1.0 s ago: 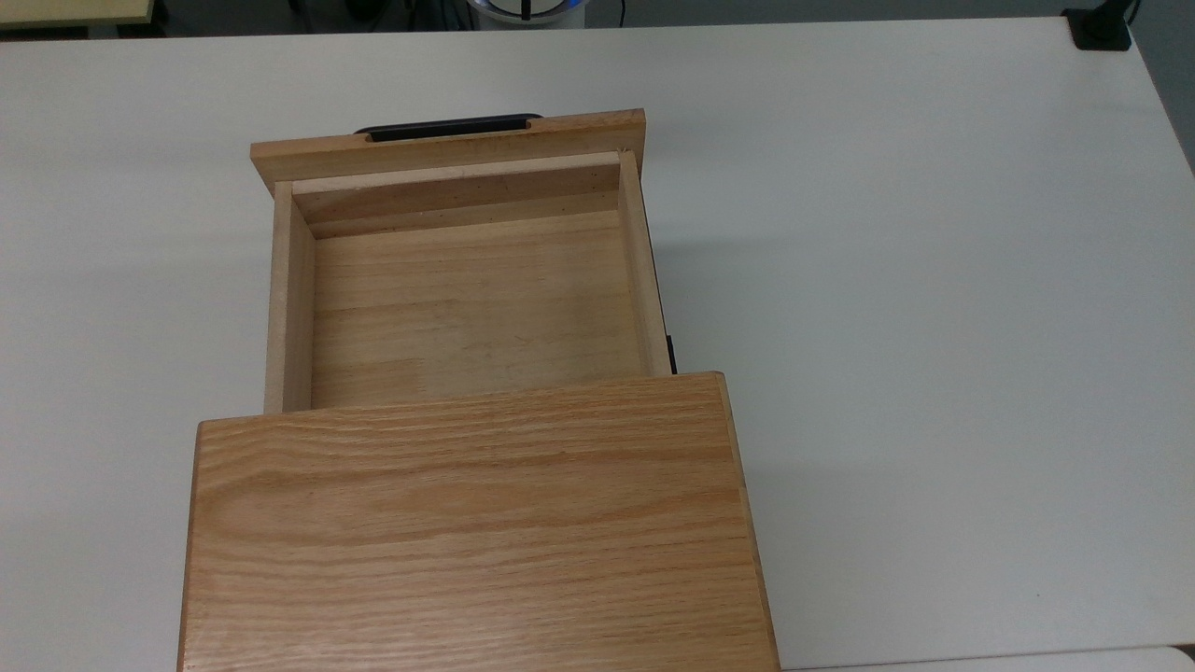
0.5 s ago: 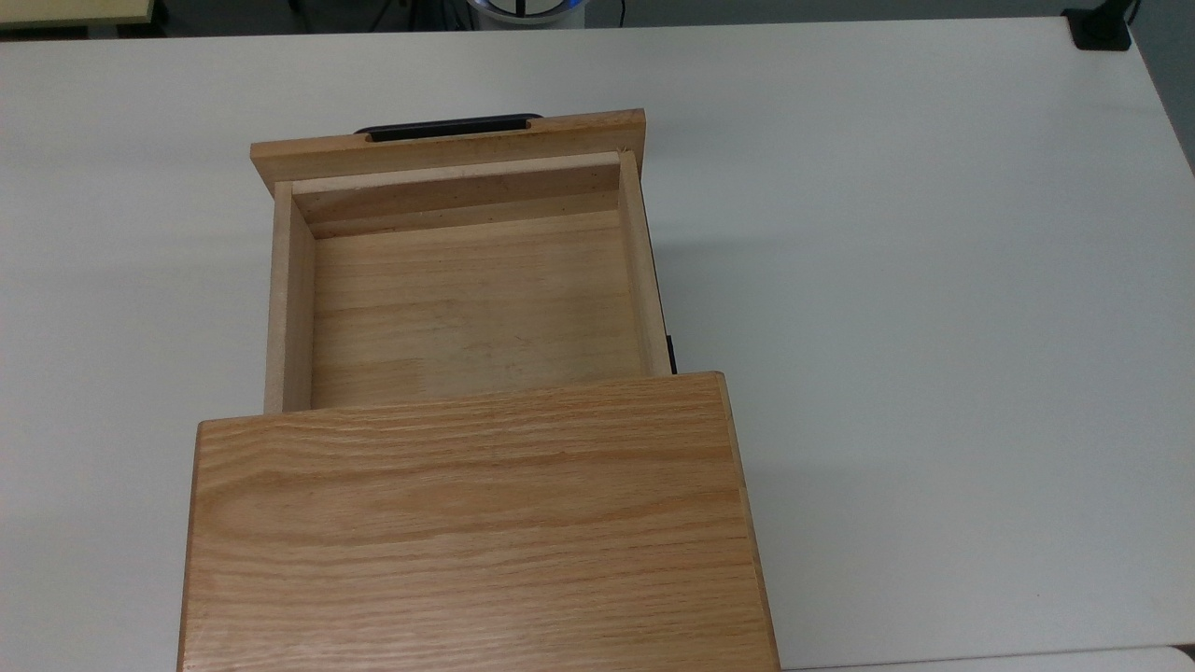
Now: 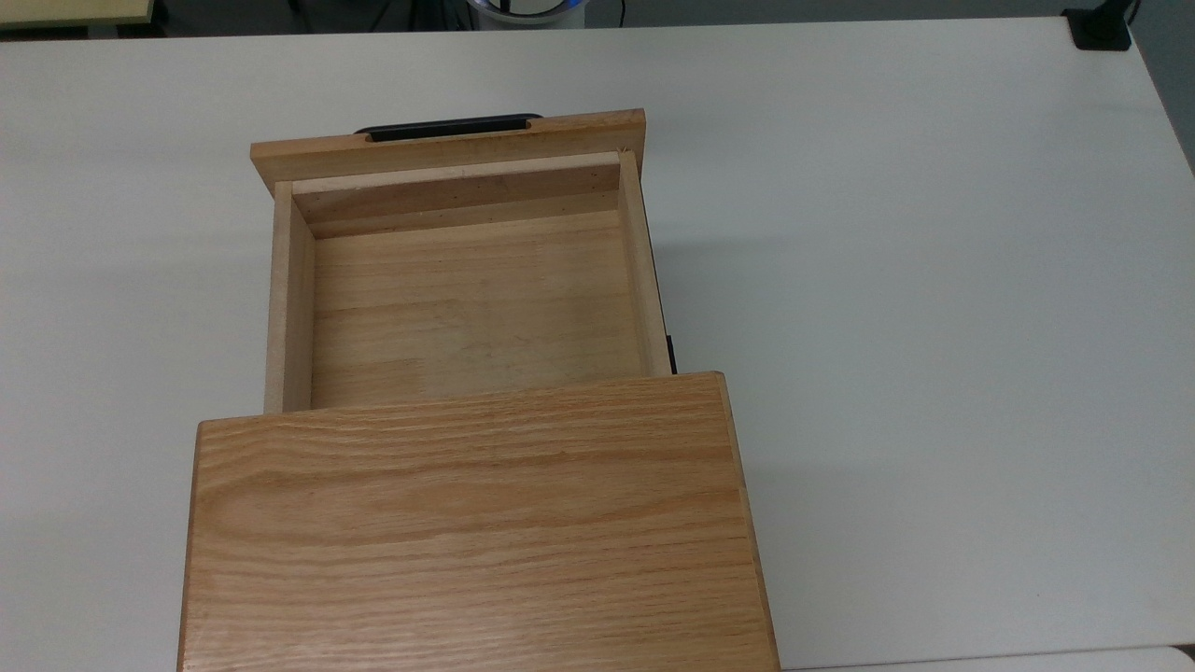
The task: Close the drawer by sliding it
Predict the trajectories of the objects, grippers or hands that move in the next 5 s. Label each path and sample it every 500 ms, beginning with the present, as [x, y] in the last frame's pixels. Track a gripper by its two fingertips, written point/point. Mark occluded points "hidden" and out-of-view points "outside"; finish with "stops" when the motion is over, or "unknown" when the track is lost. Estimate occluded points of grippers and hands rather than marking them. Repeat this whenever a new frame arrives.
wooden drawer with black handle: [463, 282] [463, 282] [463, 282] [463, 282] [463, 282] [463, 282] [463, 282] [463, 282] [463, 290] [466, 362] [470, 433]
gripper: outside/[500, 3] outside outside outside outside outside [453, 3]/[501, 3] [480, 38]/[481, 38] [479, 138]/[480, 137] [480, 226]/[481, 226] [481, 300]/[485, 300]

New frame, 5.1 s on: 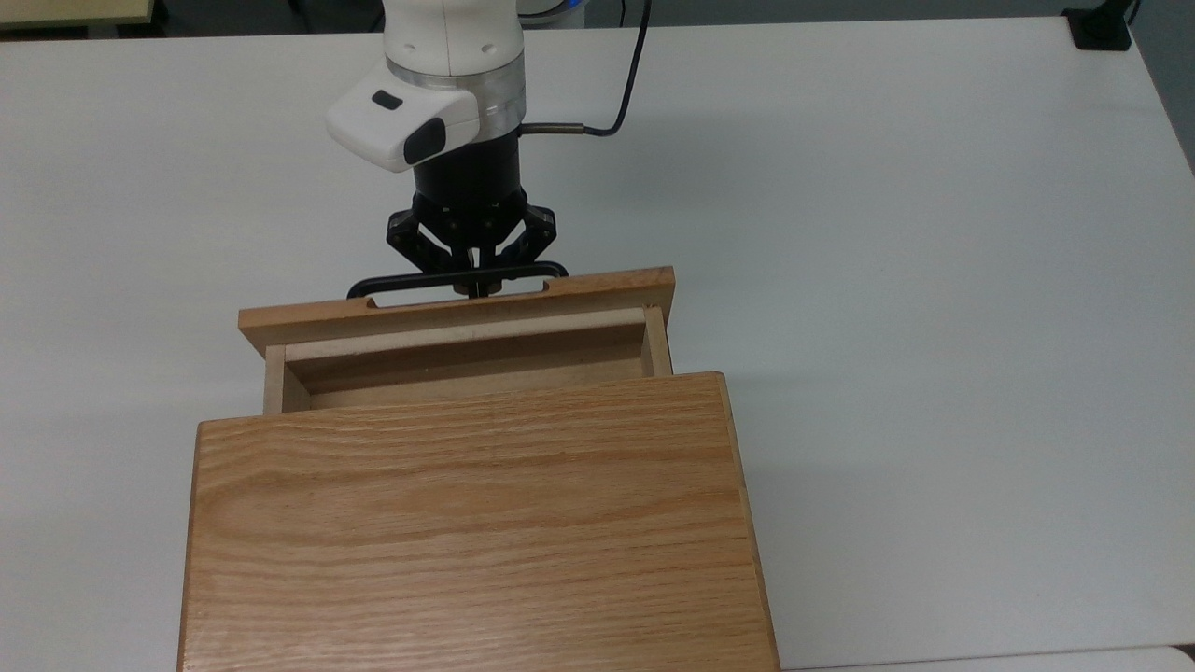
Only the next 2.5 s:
wooden drawer with black handle: [470, 446] [474, 530] [476, 560] stops
gripper: [480, 309]/[484, 309] [521, 374]/[528, 374] [536, 388]/[543, 388] [525, 386]/[537, 385] [472, 195]/[528, 196] [439, 49]/[546, 56]

